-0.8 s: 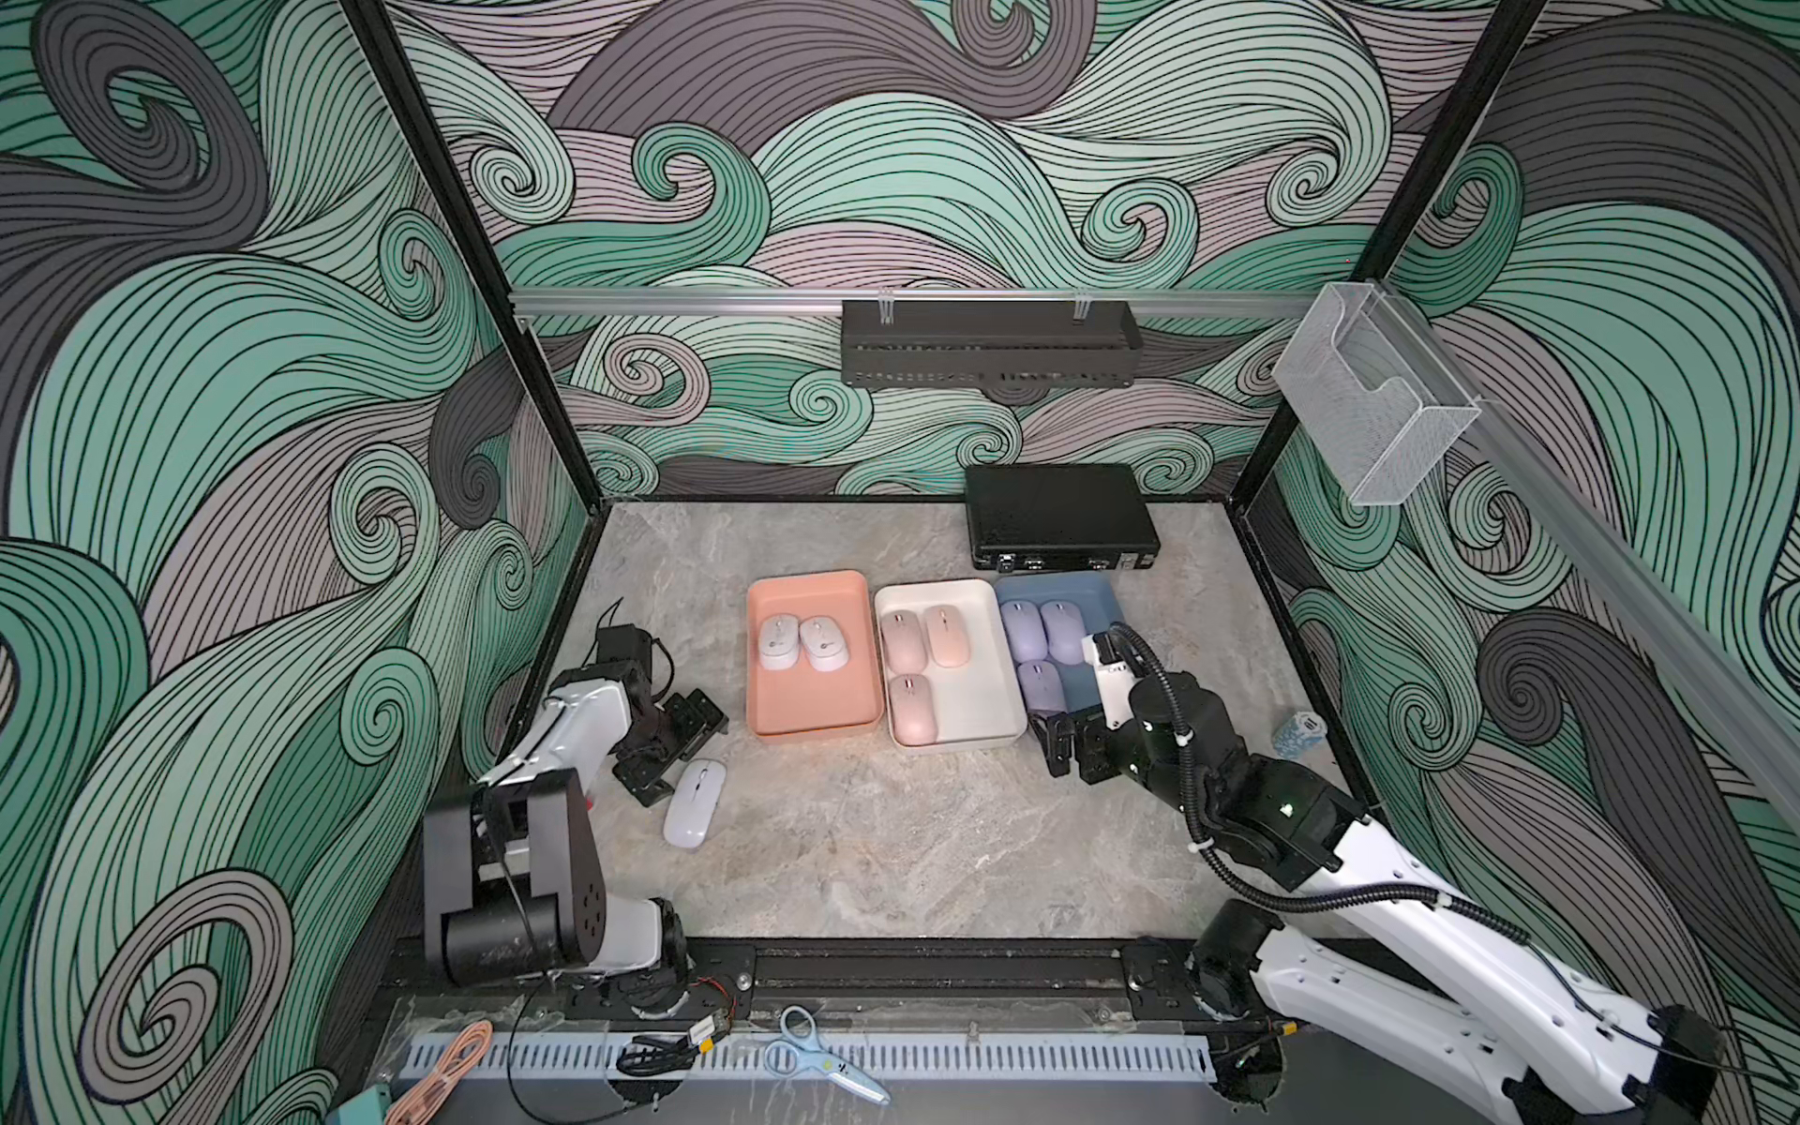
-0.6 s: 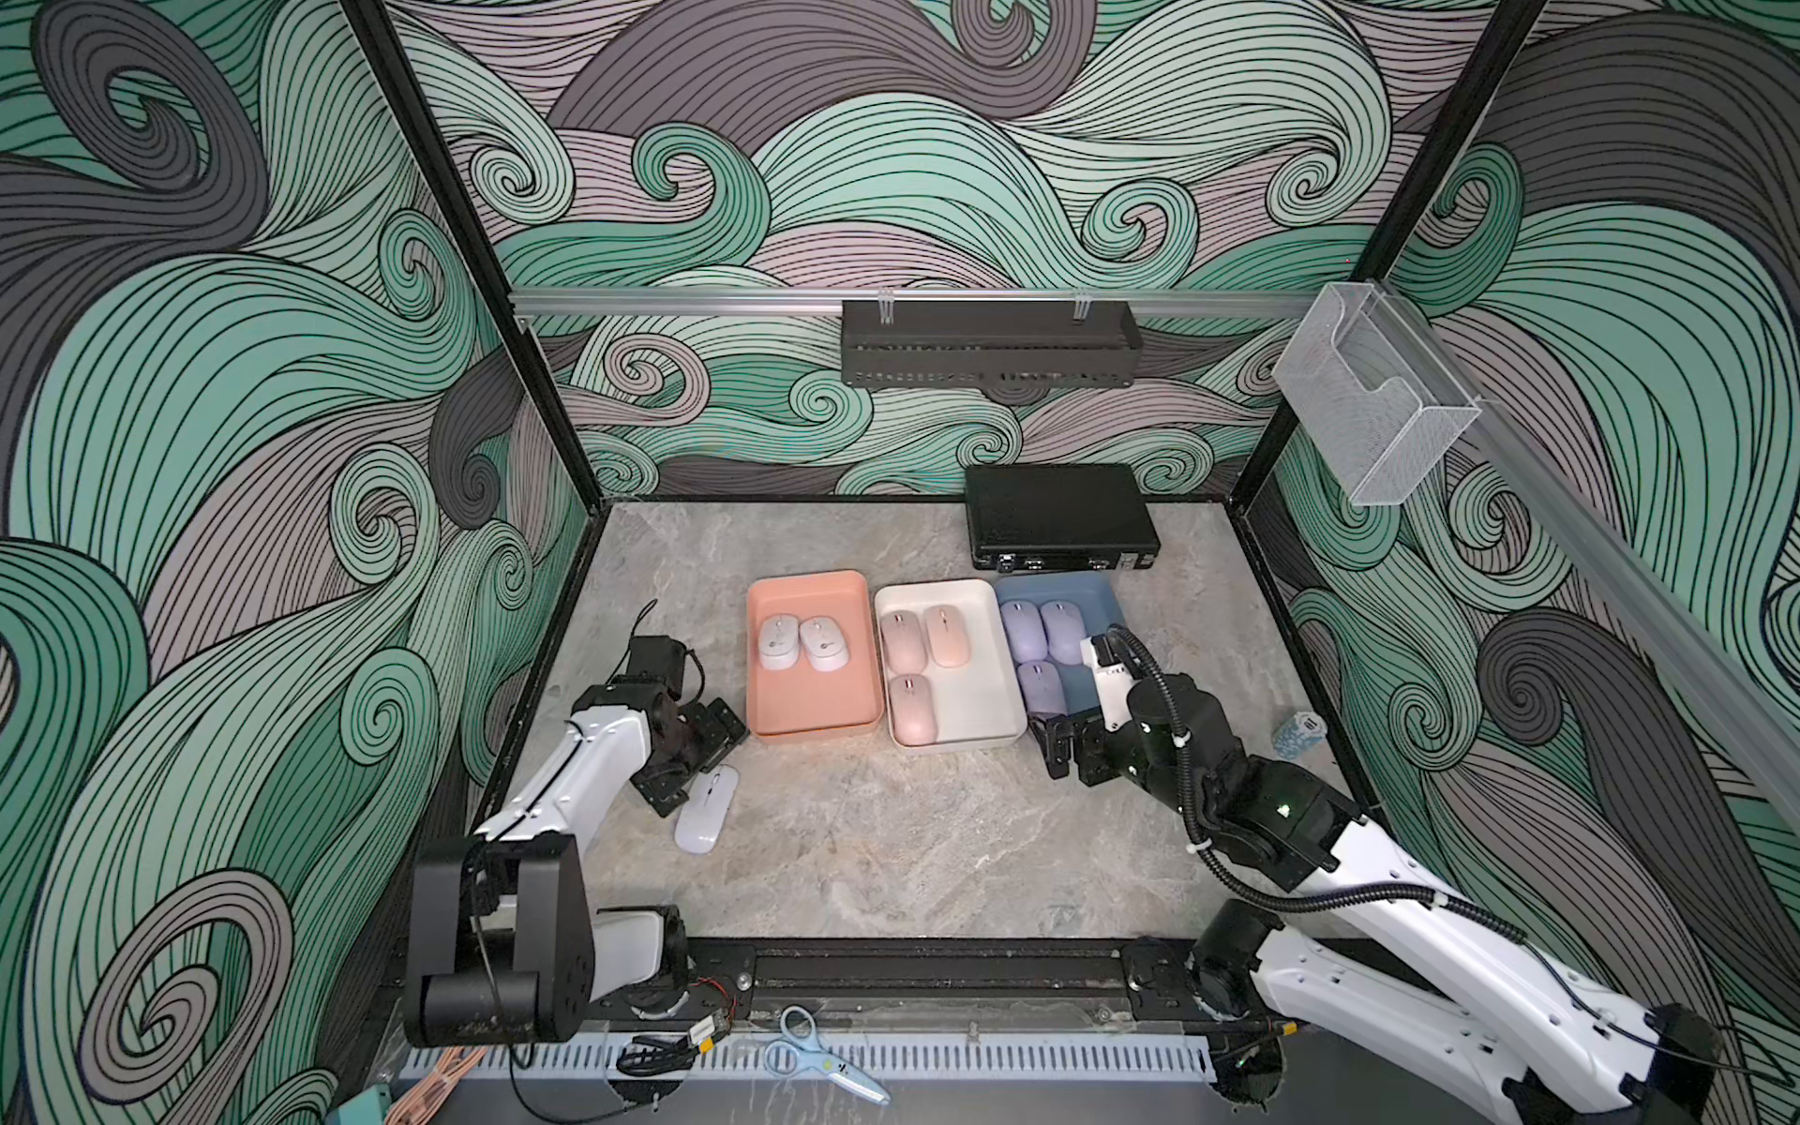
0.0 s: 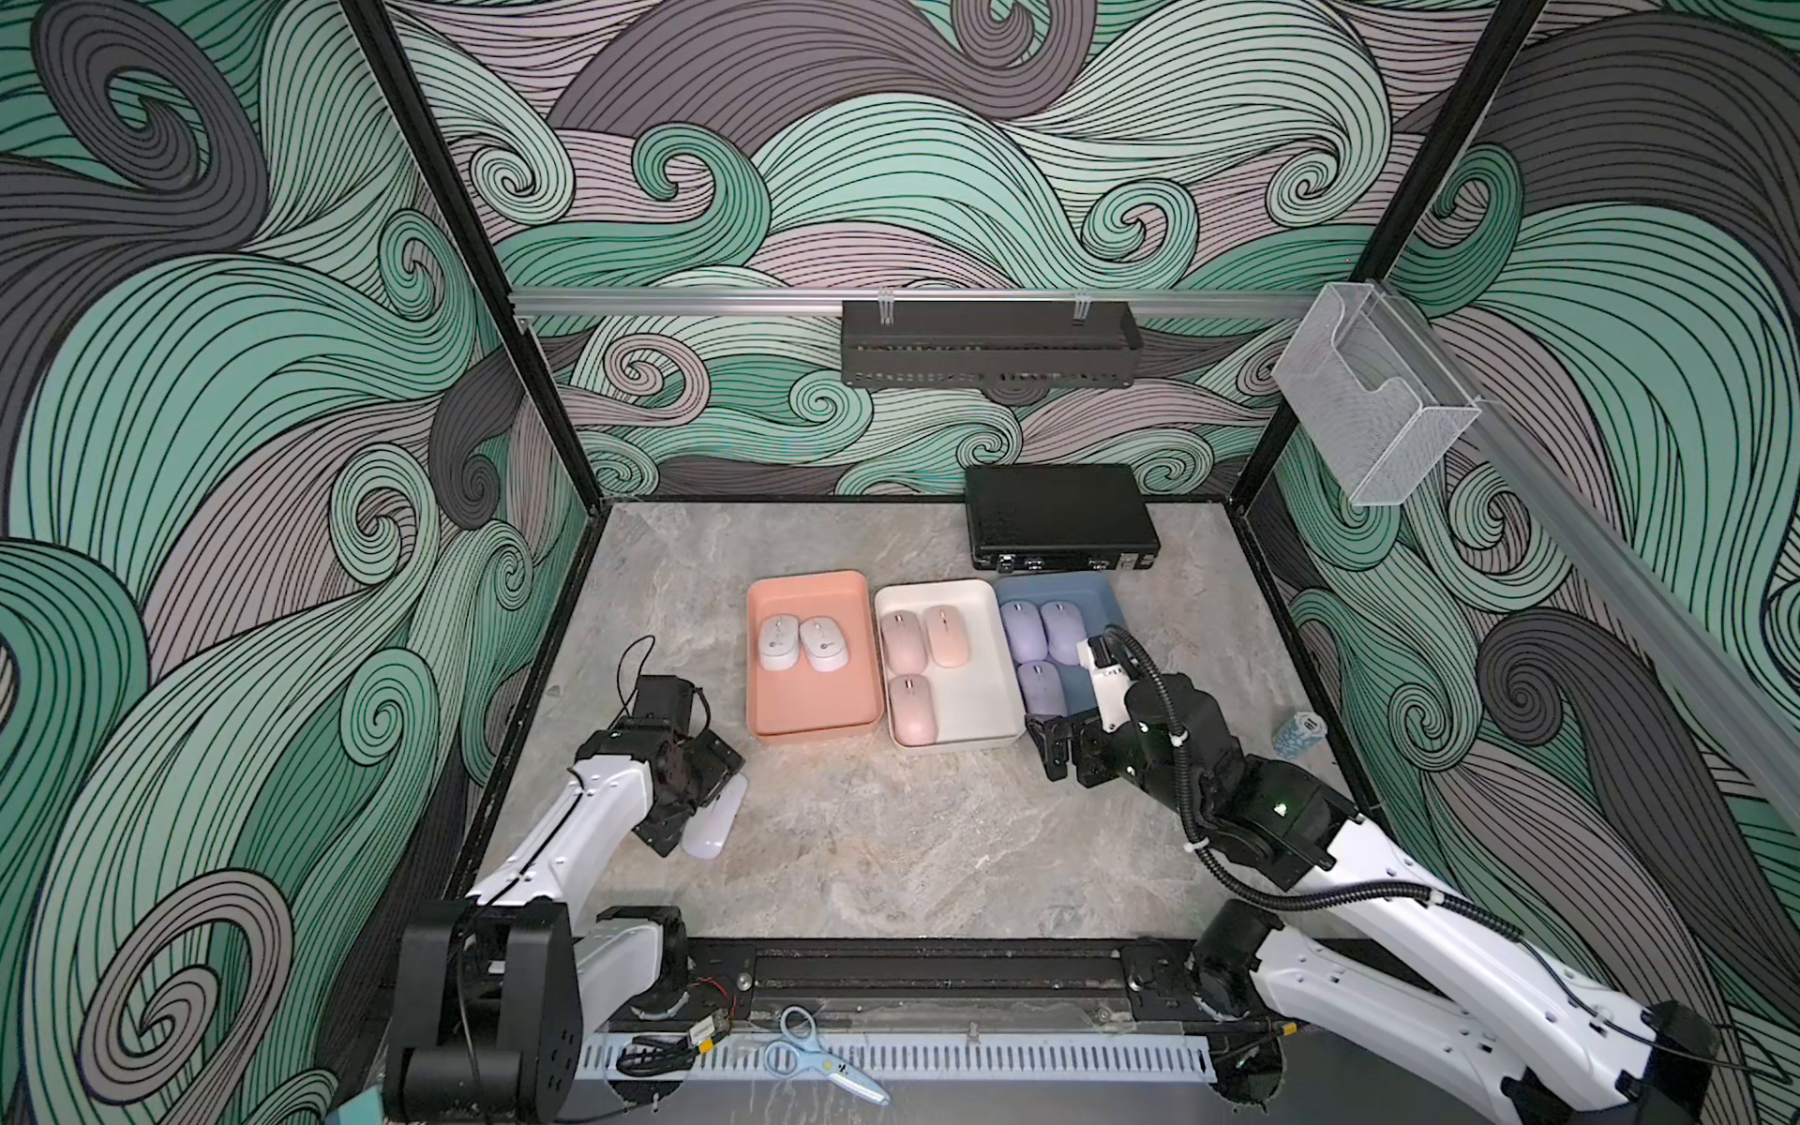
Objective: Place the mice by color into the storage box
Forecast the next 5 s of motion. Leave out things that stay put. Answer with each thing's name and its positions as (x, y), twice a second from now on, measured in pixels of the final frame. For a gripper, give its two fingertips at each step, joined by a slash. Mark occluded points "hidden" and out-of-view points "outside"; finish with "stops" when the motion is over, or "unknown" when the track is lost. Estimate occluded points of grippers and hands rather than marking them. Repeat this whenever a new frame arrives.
white mouse: (714, 813) (725, 819) (733, 820) (737, 818) (745, 794) (764, 735) (781, 695) stops
robot's left gripper: (680, 829)/(730, 771) (702, 838)/(751, 782) (715, 826)/(778, 796) (706, 835)/(765, 812) (722, 825)/(762, 807) (722, 788)/(762, 771) (773, 679)/(811, 675) (771, 705)/(807, 700) (760, 705)/(796, 701) (760, 695)/(804, 690) (736, 646)/(809, 636)
robot's right gripper: (1027, 720)/(1096, 698) (1024, 722)/(1093, 700) (1014, 732)/(1080, 708) (965, 762)/(1012, 730) (959, 769)/(1003, 737) (960, 767)/(1003, 737) (963, 763)/(1008, 733) (973, 762)/(1019, 732) (975, 762)/(1022, 733) (976, 763)/(1024, 733) (988, 745)/(1044, 716)

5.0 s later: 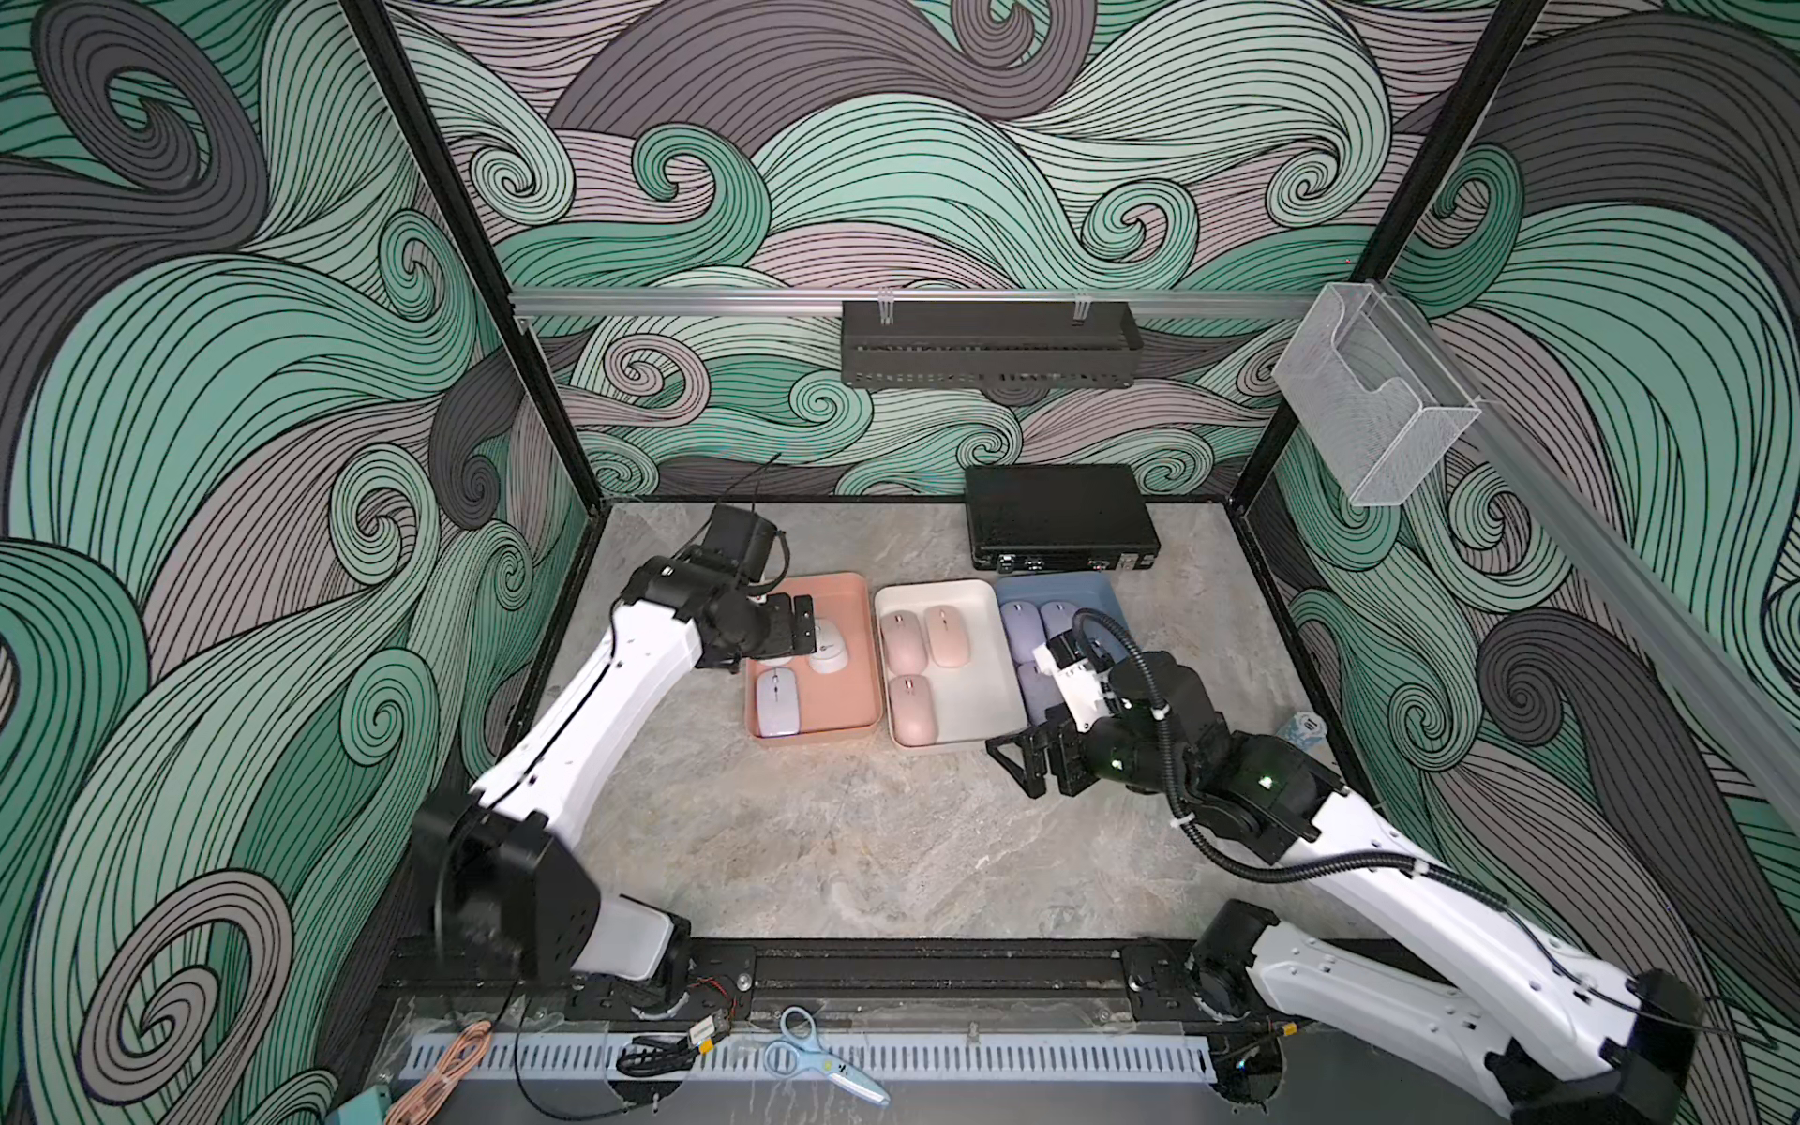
robot's left gripper: (736, 646)/(809, 636) (687, 707)/(764, 695) (674, 714)/(751, 700) (676, 714)/(753, 701) (676, 710)/(753, 698) (640, 681)/(721, 658) (641, 692)/(717, 680) (647, 668)/(717, 661) (649, 654)/(716, 645) stops
robot's right gripper: (988, 745)/(1044, 716) (1096, 647)/(1169, 662) (1100, 682)/(1158, 715) (1071, 691)/(1130, 716) (1057, 692)/(1118, 713) (1076, 654)/(1140, 671) (1090, 641)/(1161, 637) (1094, 644)/(1162, 636) (1103, 645)/(1171, 640) stops

